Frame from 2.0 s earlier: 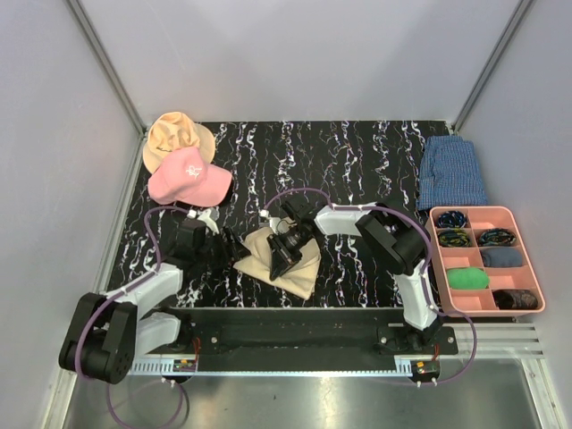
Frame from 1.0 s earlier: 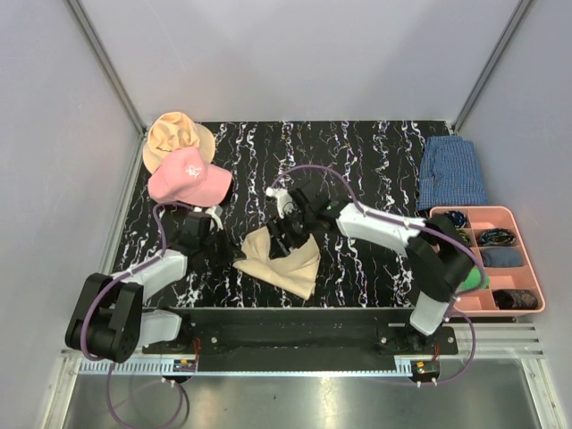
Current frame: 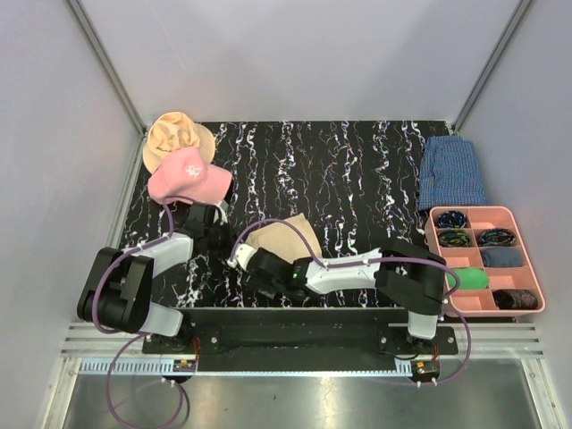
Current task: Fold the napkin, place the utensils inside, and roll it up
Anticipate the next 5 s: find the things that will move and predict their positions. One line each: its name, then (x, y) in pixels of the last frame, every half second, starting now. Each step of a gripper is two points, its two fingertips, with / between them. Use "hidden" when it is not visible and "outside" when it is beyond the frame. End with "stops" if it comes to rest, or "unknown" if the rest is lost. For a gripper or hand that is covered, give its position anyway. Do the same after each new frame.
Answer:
beige cloth napkin: (284, 251) (286, 257) (286, 264) (288, 264) (290, 264) (290, 264) (290, 262) (290, 262) (290, 260) (290, 258) (288, 266)
robot's left gripper: (248, 253)/(248, 253) (242, 253)/(254, 248) (229, 243)/(247, 236) (241, 252)/(255, 248) (245, 258)/(255, 256) (252, 256)/(253, 256) (253, 254)/(253, 254) (256, 252)/(256, 252) (256, 251)/(256, 251) (248, 251)/(256, 248) (231, 248)/(245, 242)
robot's right gripper: (263, 283)/(271, 267) (266, 275)/(269, 272) (271, 279)/(273, 278) (274, 277)/(275, 276) (276, 275)/(277, 275) (276, 275)/(277, 275) (275, 256)/(284, 253) (272, 279)/(282, 264) (274, 278)/(283, 265) (277, 272)/(284, 263) (275, 276)/(278, 273)

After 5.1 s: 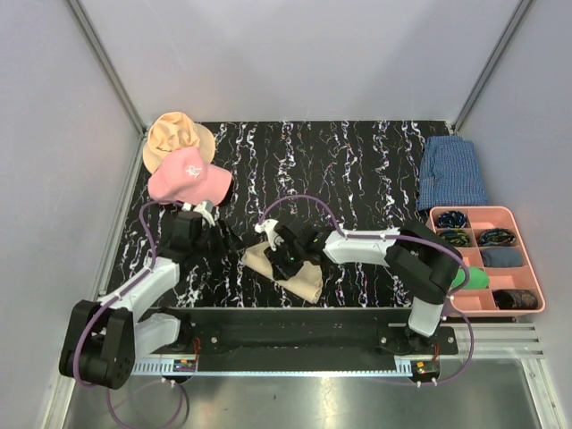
beige cloth napkin: (288, 267) (287, 268) (286, 268) (287, 263) (287, 262) (288, 260) (286, 254) (287, 261) (285, 265) stops
robot's left gripper: (231, 250)/(245, 245) (240, 252)/(252, 248) (252, 253)/(254, 253) (254, 256)/(254, 256) (255, 255)/(255, 255) (255, 254)/(255, 254) (256, 250)/(256, 250) (233, 239)/(250, 233) (227, 252)/(242, 247) (241, 252)/(252, 249) (250, 255)/(251, 255)
robot's right gripper: (276, 277)/(279, 273) (277, 276)/(279, 274) (276, 277)/(279, 276) (278, 266)/(288, 258) (270, 274)/(280, 258) (274, 280)/(281, 264) (278, 267)/(284, 256) (280, 266)/(281, 264) (275, 271)/(276, 270) stops

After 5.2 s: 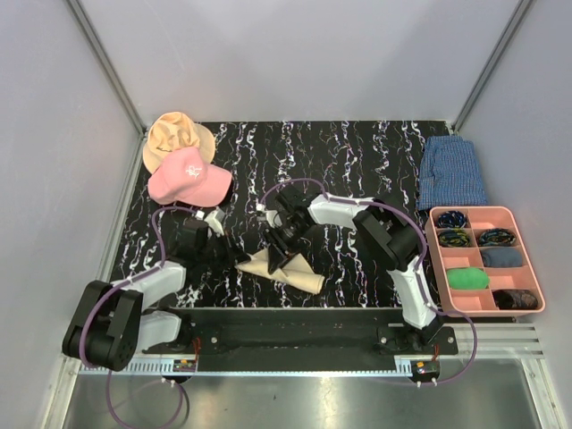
robot's left gripper: (249, 257)/(249, 257) (249, 255)/(249, 255) (251, 251)/(251, 251) (251, 250)/(251, 250) (251, 249)/(251, 249) (234, 237)/(248, 230) (231, 243)/(245, 238) (243, 249)/(255, 246) (252, 250)/(252, 250) (253, 247)/(253, 247) (255, 245)/(255, 245)
robot's right gripper: (271, 272)/(276, 270) (282, 270)/(292, 260) (274, 275)/(284, 256) (273, 278)/(281, 262) (274, 273)/(283, 256) (273, 269)/(278, 261) (275, 274)/(278, 270) (277, 271)/(279, 269) (273, 267)/(282, 263) (274, 260)/(286, 244) (275, 269)/(284, 253)

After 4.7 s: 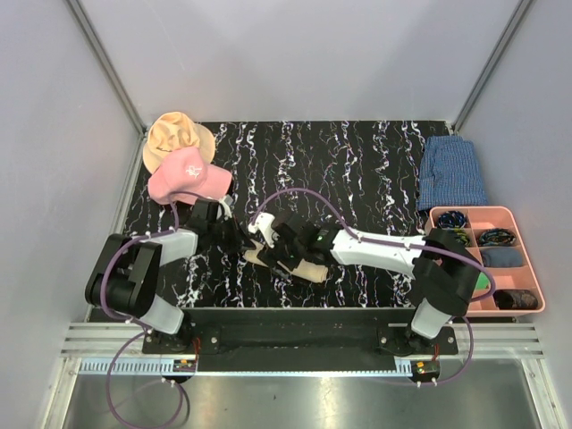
robot's left gripper: (254, 246)/(254, 246) (255, 245)/(255, 245) (246, 244)/(256, 239) (236, 247)/(249, 241) (243, 245)/(251, 241) (252, 243)/(252, 243) (253, 243)/(253, 243) (253, 242)/(253, 242) (252, 241)/(253, 240) (241, 235)/(254, 228) (243, 245)/(252, 240)
robot's right gripper: (274, 270)/(284, 252) (278, 271)/(286, 255) (277, 268)/(282, 261) (276, 267)/(279, 264) (277, 266)/(279, 265) (276, 263)/(282, 262) (273, 257)/(285, 242) (275, 272)/(285, 253) (276, 268)/(283, 256) (274, 266)/(278, 262) (275, 266)/(277, 264)

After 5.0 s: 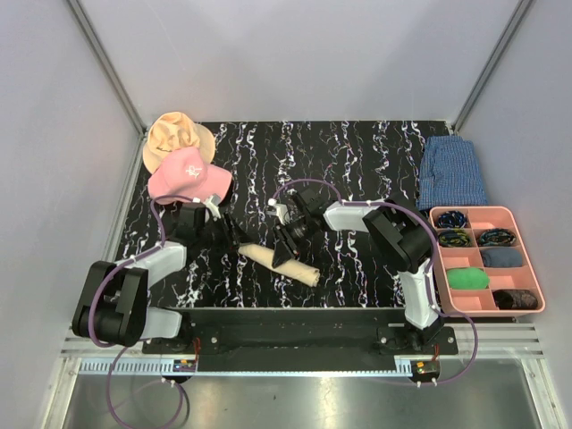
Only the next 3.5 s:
beige cloth napkin: (279, 265) (282, 260) (282, 258) (282, 256) (282, 253) (292, 239) (311, 223) (311, 223)
robot's left gripper: (243, 245)/(252, 240) (250, 242)/(250, 242) (252, 237)/(252, 237) (254, 235)/(254, 235) (250, 234)/(259, 228) (226, 214)/(244, 202) (200, 209)/(223, 203) (196, 213)/(220, 209)
robot's right gripper: (275, 266)/(277, 264) (274, 263)/(284, 256) (274, 262)/(287, 243) (279, 267)/(289, 247) (280, 258)/(285, 251) (291, 240)/(299, 237) (303, 222)/(321, 220) (306, 218)/(331, 213)

